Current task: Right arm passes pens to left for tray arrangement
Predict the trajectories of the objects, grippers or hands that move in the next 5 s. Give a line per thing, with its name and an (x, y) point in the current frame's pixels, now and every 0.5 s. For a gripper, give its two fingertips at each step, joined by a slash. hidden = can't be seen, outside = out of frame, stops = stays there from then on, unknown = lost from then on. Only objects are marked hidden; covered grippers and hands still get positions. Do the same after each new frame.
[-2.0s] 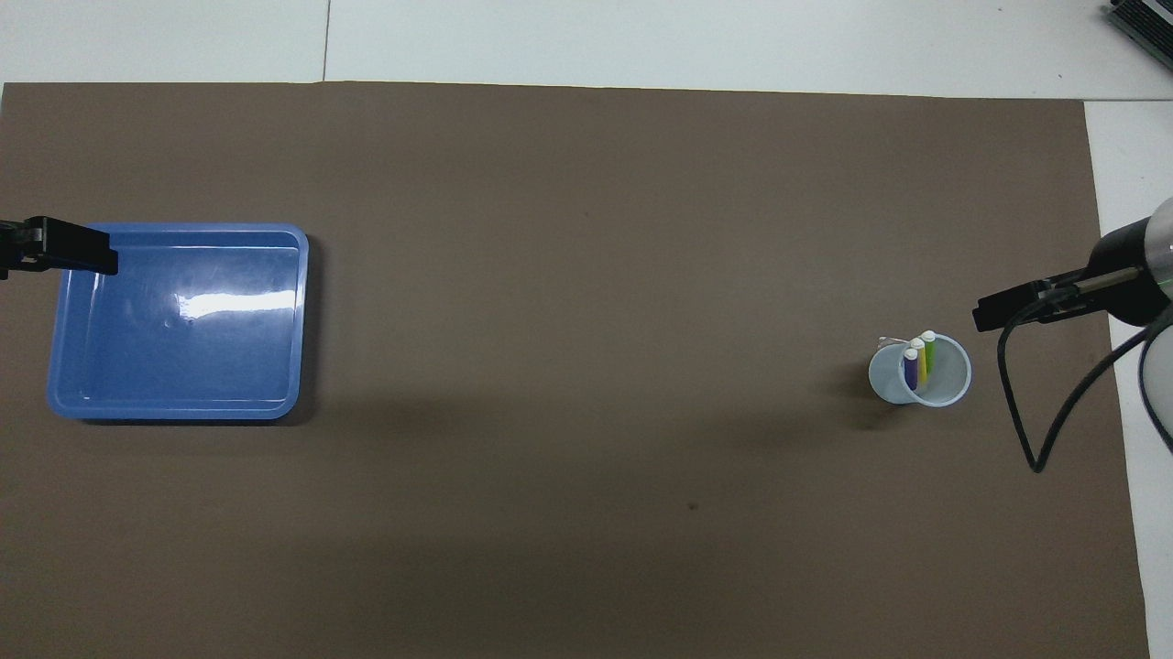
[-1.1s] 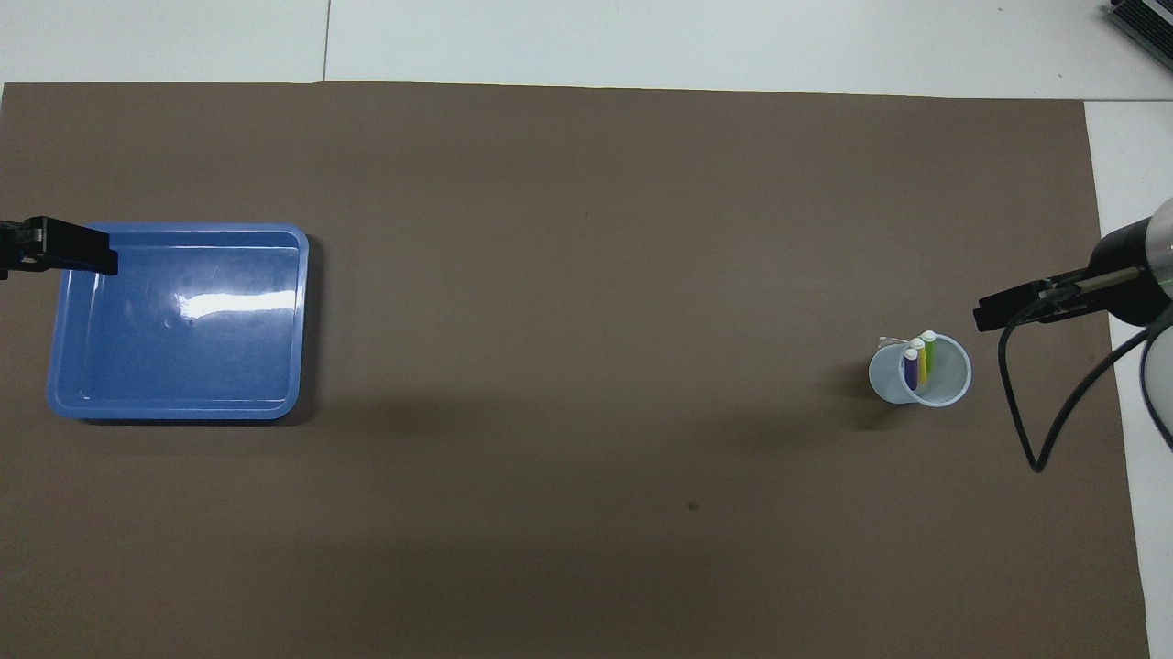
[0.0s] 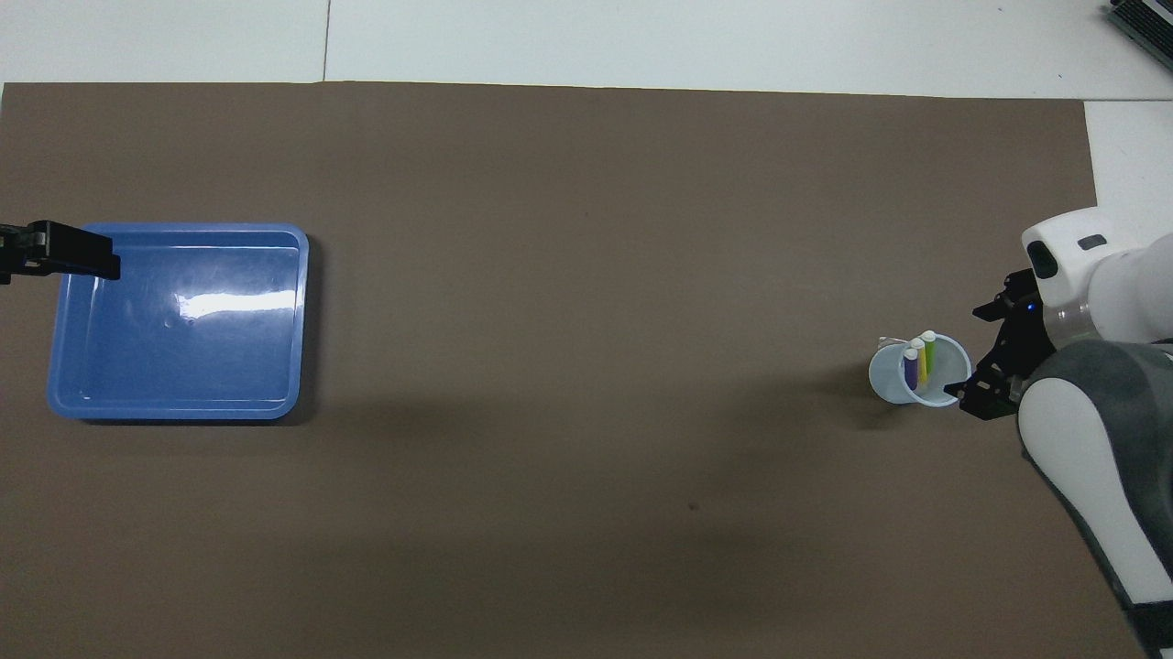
purple pen: (911, 370) hidden hidden (911, 370) (911, 370) (911, 370) (914, 370) (919, 370) (947, 375) (946, 397) (848, 417)
robot's left gripper: (107, 266)/(2, 271) (115, 285)/(12, 289) (124, 304)/(23, 308) (125, 312)/(24, 316) (127, 312)/(26, 317) (127, 312)/(26, 317) (130, 313)/(29, 317) (134, 314)/(34, 319) (135, 315)/(35, 320) (145, 312)/(49, 322) (219, 294)/(157, 362)
robot's right gripper: (984, 317)/(955, 387) (928, 324)/(953, 397) (862, 345)/(895, 388) (886, 346)/(921, 380) (893, 343)/(927, 376) (893, 346)/(927, 379) (898, 348)/(926, 376) (908, 353)/(920, 365) (947, 363)/(957, 375) (951, 384)/(954, 401) (871, 389)/(862, 400)

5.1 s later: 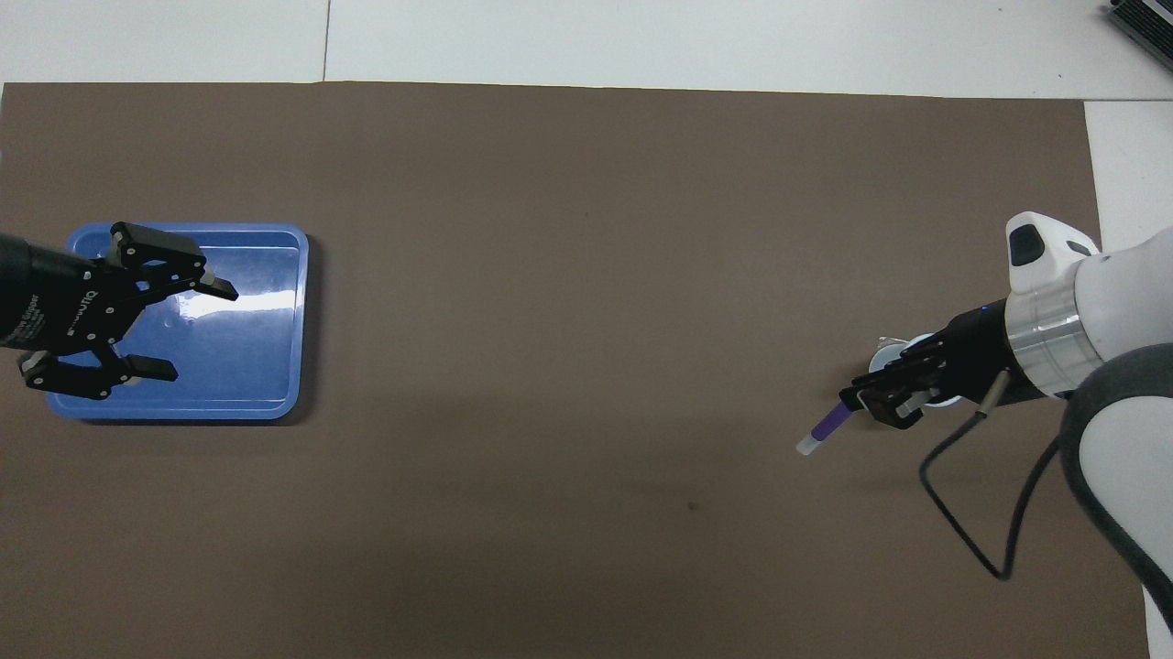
purple pen: (834, 419) (686, 379) (530, 347) (483, 368) (478, 374) (478, 375) (478, 378) (480, 388) (482, 391) (428, 408) (335, 432)
robot's left gripper: (229, 292)/(173, 367) (282, 285)/(270, 383) (368, 311)/(370, 407) (428, 330)/(438, 424) (467, 325)/(485, 416) (486, 336)/(501, 419) (499, 356)/(507, 397) (506, 371)/(508, 389) (505, 372)/(508, 390) (444, 389)/(440, 405) (356, 439)/(346, 449)
robot's right gripper: (857, 389)/(847, 399) (737, 348)/(724, 344) (581, 347)/(571, 335) (533, 378)/(524, 366) (527, 384)/(518, 373) (527, 384)/(518, 374) (528, 386)/(518, 376) (533, 383)/(523, 373) (557, 409)/(523, 379) (678, 440)/(607, 425) (855, 399)/(786, 428)

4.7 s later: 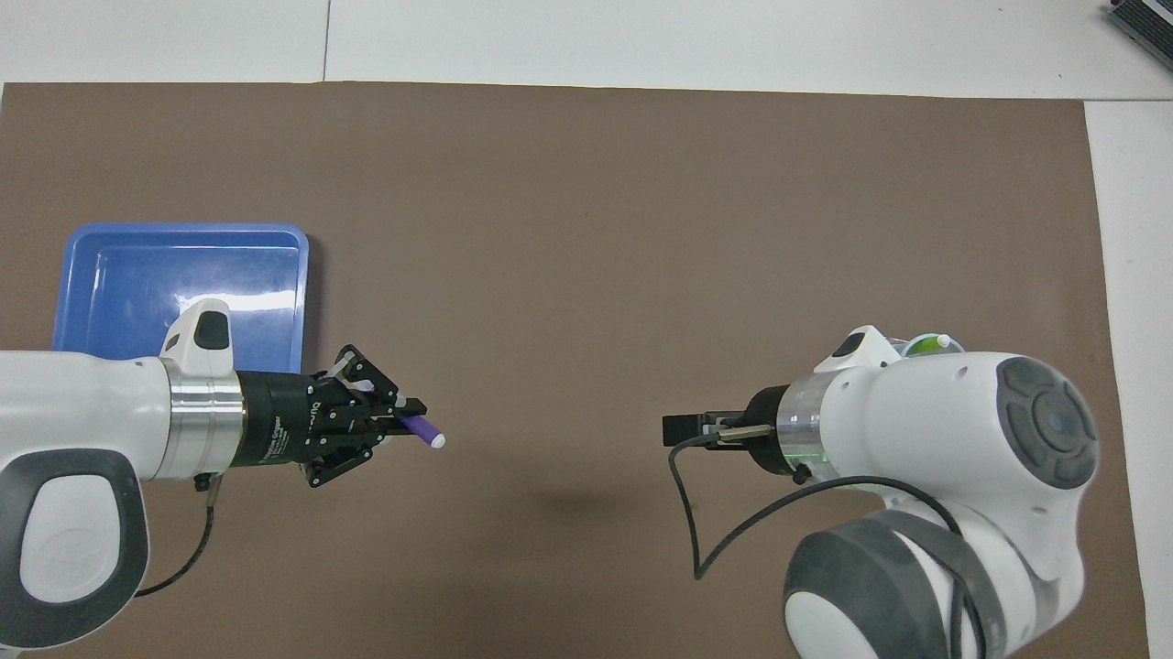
purple pen: (401, 416) (301, 440) (218, 435) (221, 395) (227, 358) (244, 340) stops
robot's left gripper: (418, 405)/(412, 420) (321, 449)/(309, 457) (229, 450)/(215, 451) (225, 402)/(212, 401) (237, 369)/(224, 369) (252, 349)/(240, 349) (269, 341)/(222, 345) (257, 322)/(192, 331) (249, 299)/(178, 319) (264, 286)/(195, 323) (291, 263)/(243, 335)
robot's right gripper: (743, 432)/(669, 432) (908, 380)/(843, 420) (951, 364)/(902, 393) (962, 338)/(917, 365) (978, 334)/(933, 359) (970, 343)/(929, 359) (961, 341)/(920, 356) (955, 335)/(920, 347) (955, 333)/(920, 345) (943, 337)/(930, 342) (964, 330)/(952, 337)

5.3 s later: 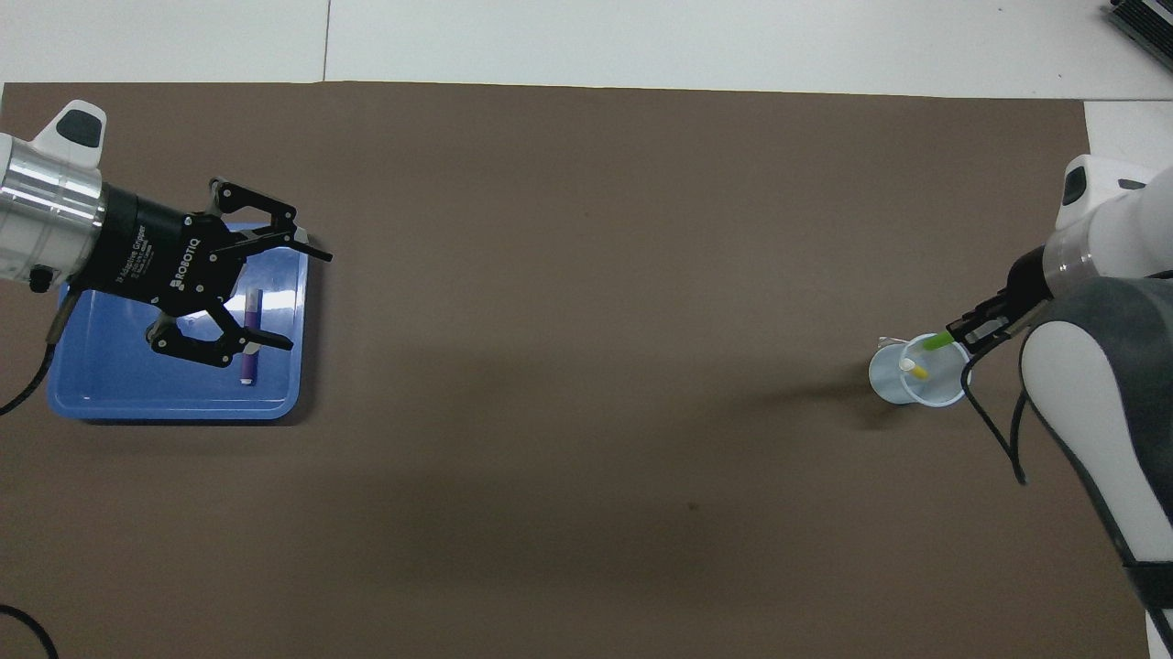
green pen: (944, 339) (836, 343) (696, 353) (602, 358) (559, 361) (557, 365) (553, 371) (549, 376) (545, 378) (522, 387) (434, 420)
robot's left gripper: (324, 257)/(289, 338) (379, 250)/(366, 339) (437, 272)/(432, 367) (480, 290)/(485, 382) (526, 323)/(540, 411) (556, 339)/(574, 418) (558, 348)/(569, 391) (561, 356)/(566, 375) (562, 358)/(566, 375) (542, 366)/(543, 383) (436, 415)/(429, 429)
robot's right gripper: (970, 322)/(958, 330) (863, 332)/(850, 340) (717, 342)/(702, 342) (605, 364)/(590, 359) (575, 369)/(561, 363) (577, 369)/(563, 363) (577, 373)/(564, 366) (579, 374)/(565, 367) (597, 378)/(557, 359) (705, 397)/(627, 394) (837, 375)/(781, 428)

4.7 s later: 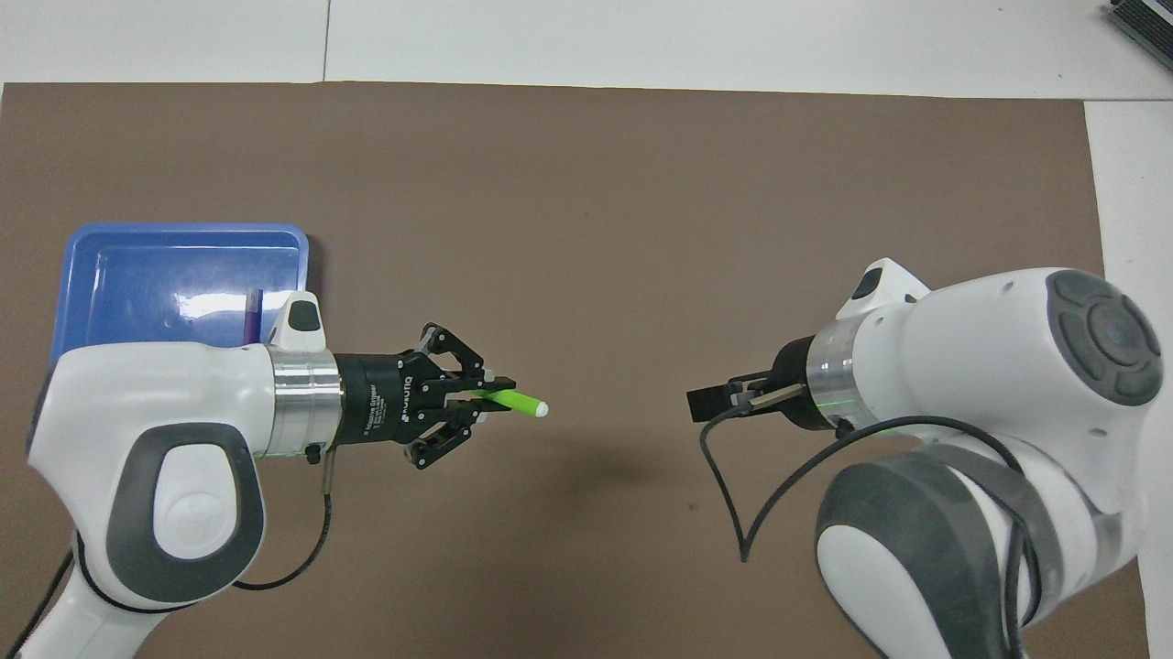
green pen: (502, 395) (398, 433) (306, 443) (223, 427) (181, 402) (174, 373) (184, 349) (192, 336) stops
robot's left gripper: (509, 381)/(506, 397) (407, 427)/(398, 439) (324, 445)/(310, 451) (225, 440)/(210, 441) (190, 407)/(176, 407) (184, 379)/(170, 379) (196, 349)/(183, 349) (198, 337)/(183, 338) (215, 328)/(168, 332) (211, 305)/(163, 316) (261, 295)/(211, 317)
robot's right gripper: (769, 388)/(694, 404) (850, 368)/(816, 437) (885, 337)/(894, 391) (902, 340)/(911, 378) (905, 343)/(914, 380) (902, 344)/(911, 381) (903, 344)/(912, 381) (907, 347)/(916, 383) (907, 348)/(915, 384) (909, 360)/(912, 373) (931, 341)/(933, 354)

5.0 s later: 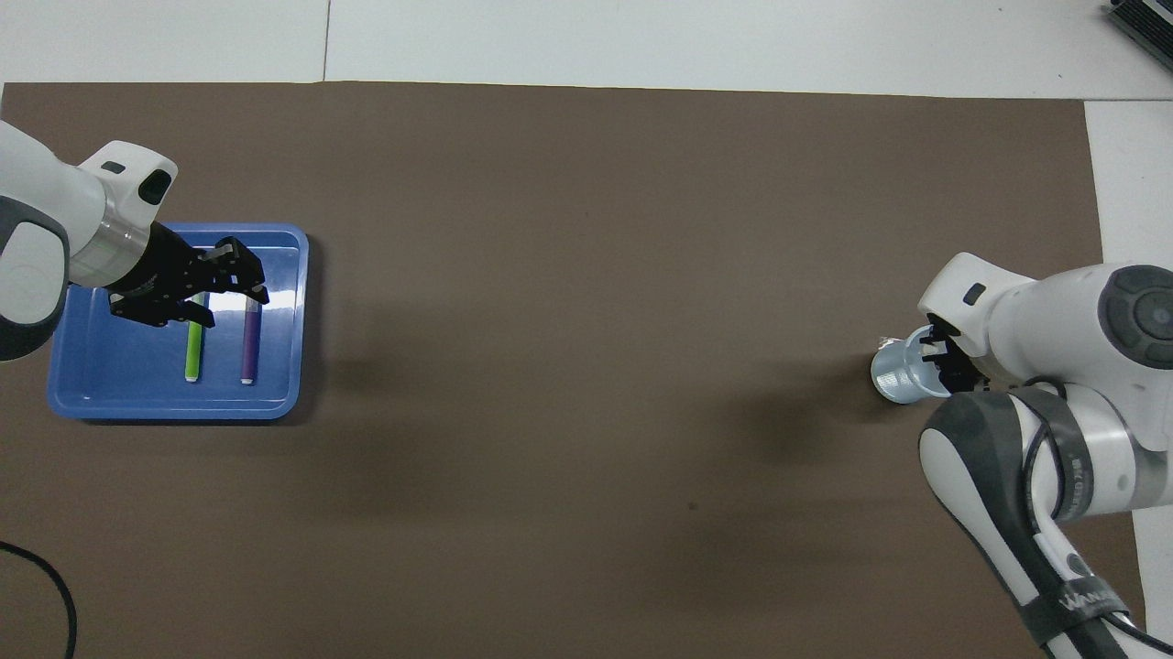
yellow pen: (931, 362) (943, 358) (847, 385) (717, 401) (601, 374) (548, 355) (543, 358) (543, 359) (542, 360) (541, 363) (543, 370)
robot's left gripper: (261, 295)/(211, 317) (308, 278)/(269, 323) (339, 235)/(326, 301) (363, 227)/(364, 293) (462, 279)/(465, 350) (530, 304)/(541, 374) (550, 320)/(561, 381) (542, 317)/(555, 384) (543, 334)/(555, 398) (548, 348)/(553, 377) (550, 357)/(553, 374)
robot's right gripper: (931, 341)/(933, 354) (955, 330)/(955, 345) (856, 362)/(847, 376) (747, 400)/(733, 402) (641, 355)/(629, 346) (591, 357)/(582, 347) (585, 364)/(575, 354) stops

